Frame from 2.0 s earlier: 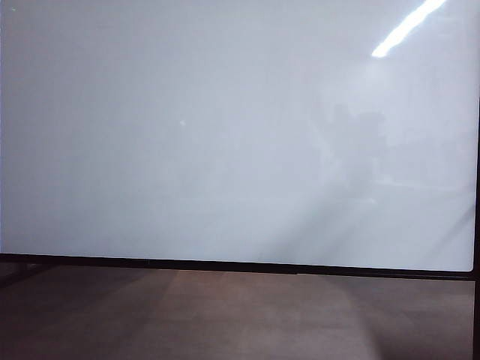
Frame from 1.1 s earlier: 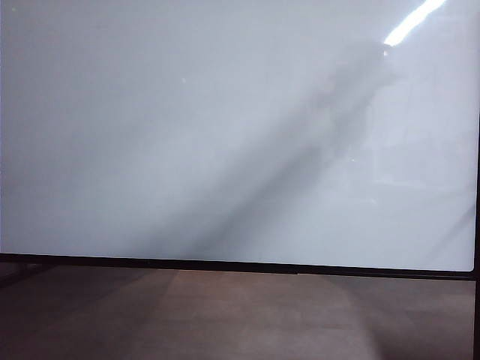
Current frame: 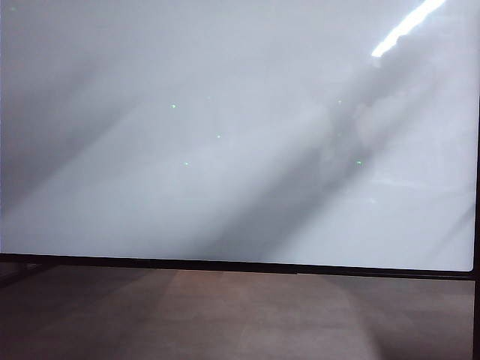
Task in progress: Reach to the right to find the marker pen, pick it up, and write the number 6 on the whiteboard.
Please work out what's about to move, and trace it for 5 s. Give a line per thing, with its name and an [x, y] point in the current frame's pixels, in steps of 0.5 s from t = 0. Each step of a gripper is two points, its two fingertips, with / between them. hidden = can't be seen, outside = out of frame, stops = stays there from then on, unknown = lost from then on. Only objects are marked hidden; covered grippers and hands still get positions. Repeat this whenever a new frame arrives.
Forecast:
marker pen: hidden hidden hidden hidden hidden hidden hidden hidden hidden [305, 5] [301, 22]
robot's right gripper: outside outside outside outside outside outside outside outside outside outside [305, 11]/[310, 11]

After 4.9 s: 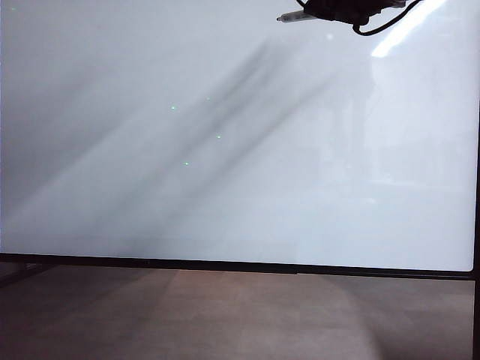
marker pen: [301, 16] [299, 40] [301, 38] [301, 47] [301, 48] [304, 49] [311, 47] [311, 26] [306, 15] [313, 37] hidden
robot's right gripper: [305, 10]/[310, 11] [300, 35]/[305, 36] [302, 33]/[307, 34] [303, 45]/[309, 46] [305, 48]/[311, 48] [309, 49]/[314, 49] [317, 49]/[322, 49] [319, 47]/[325, 47] [301, 13]/[306, 14] [312, 46]/[317, 46] [308, 46]/[314, 47]

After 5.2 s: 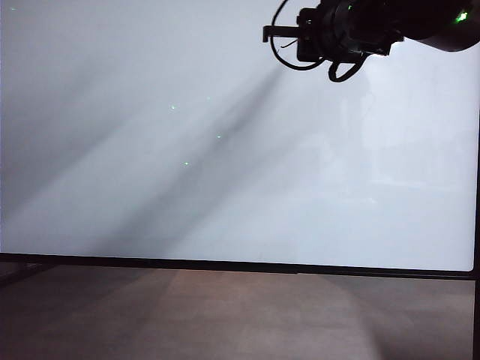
marker pen: hidden [293, 39] [296, 52] [296, 53] [297, 48] [294, 58] [294, 76] [295, 79] [295, 71] [296, 65] [301, 65]
robot's right gripper: [307, 44]/[313, 44] [293, 37]/[298, 37] [297, 52]/[303, 52] [297, 53]/[303, 53] [298, 47]/[303, 47] [296, 59]/[302, 59] [294, 79]/[300, 79] [293, 72]/[298, 72] [296, 60]/[302, 60] [298, 63]/[303, 62] [308, 66]/[313, 65]

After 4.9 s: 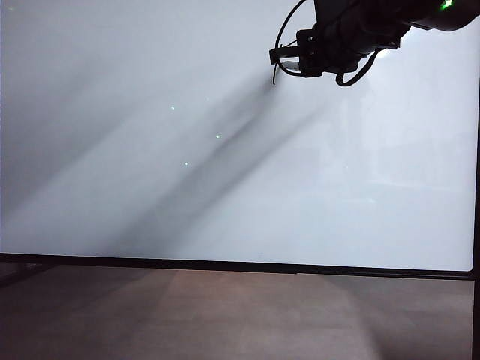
marker pen: [299, 66] [309, 64] [316, 64] [317, 84] [312, 94] [298, 88] [293, 89] [295, 89] [307, 89] [314, 90] [318, 74]
robot's right gripper: [304, 66]/[309, 65] [317, 64]/[323, 63] [323, 66]/[329, 65] [323, 80]/[328, 79] [321, 97]/[326, 96] [300, 83]/[305, 83] [294, 89]/[299, 88] [295, 89]/[300, 89] [309, 91]/[314, 90] [321, 89]/[327, 89] [321, 83]/[326, 83]

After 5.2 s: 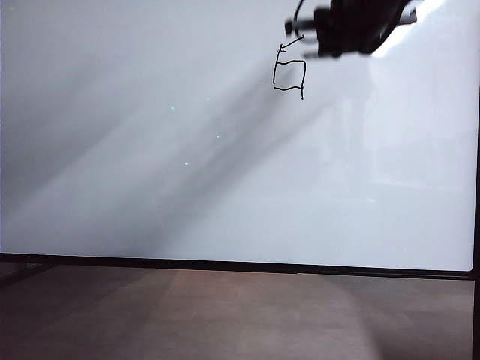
robot's left gripper: outside outside outside outside [86, 50]/[86, 50] [81, 94]/[81, 94] [52, 96]/[52, 96] outside outside stops
robot's right gripper: [320, 54]/[326, 53] outside outside outside outside outside outside outside outside outside outside

